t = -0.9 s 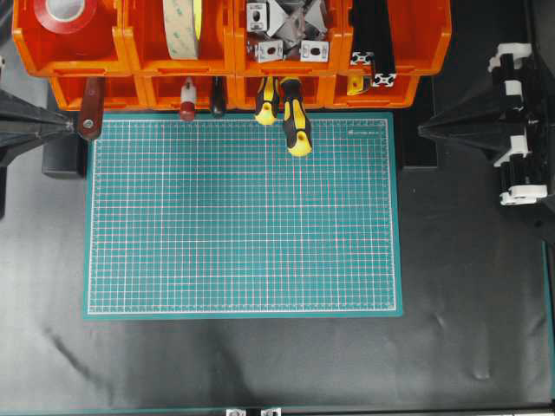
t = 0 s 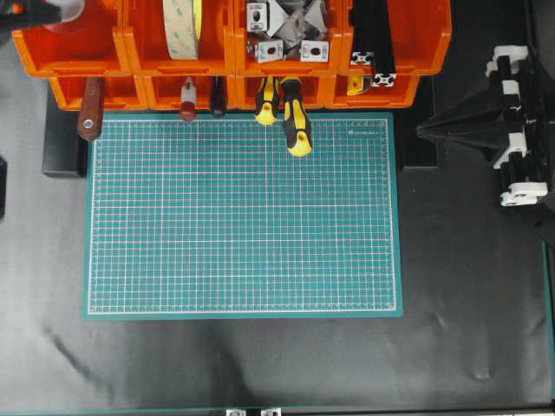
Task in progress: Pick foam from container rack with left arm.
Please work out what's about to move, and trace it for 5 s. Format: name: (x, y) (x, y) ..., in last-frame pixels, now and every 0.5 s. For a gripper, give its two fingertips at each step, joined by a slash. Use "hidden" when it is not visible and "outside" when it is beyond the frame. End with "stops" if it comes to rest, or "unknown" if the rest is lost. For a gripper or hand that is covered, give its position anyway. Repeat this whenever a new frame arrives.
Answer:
black foam tape roll: (182, 21) (182, 21) (182, 21) (184, 20) (189, 20) (197, 9) (205, 66) (240, 220) (223, 225) (223, 226) (235, 253)
robot's left gripper: (59, 6)/(60, 6) outside outside outside outside outside (201, 73)/(194, 86) (230, 252)/(225, 276) (227, 257)/(229, 280) (228, 257)/(230, 280) (225, 247)/(230, 291)
robot's right gripper: (426, 114)/(425, 103) (426, 115)/(425, 104) (427, 115)/(426, 104) (428, 121)/(427, 110) (430, 125)/(429, 114) (431, 126)/(429, 115) (432, 125)/(431, 114) (435, 124)/(433, 112) stops

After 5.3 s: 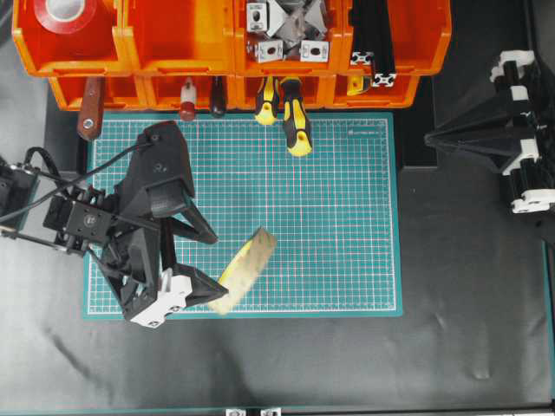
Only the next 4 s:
black foam tape roll: (243, 270) (290, 295) stops
robot's left gripper: (218, 237)/(227, 301) (218, 234)/(228, 297) (215, 231)/(224, 295) (174, 215)/(164, 280) (53, 167)/(22, 239) (32, 130)/(9, 199) (33, 129)/(11, 198) (39, 137)/(15, 206) unknown

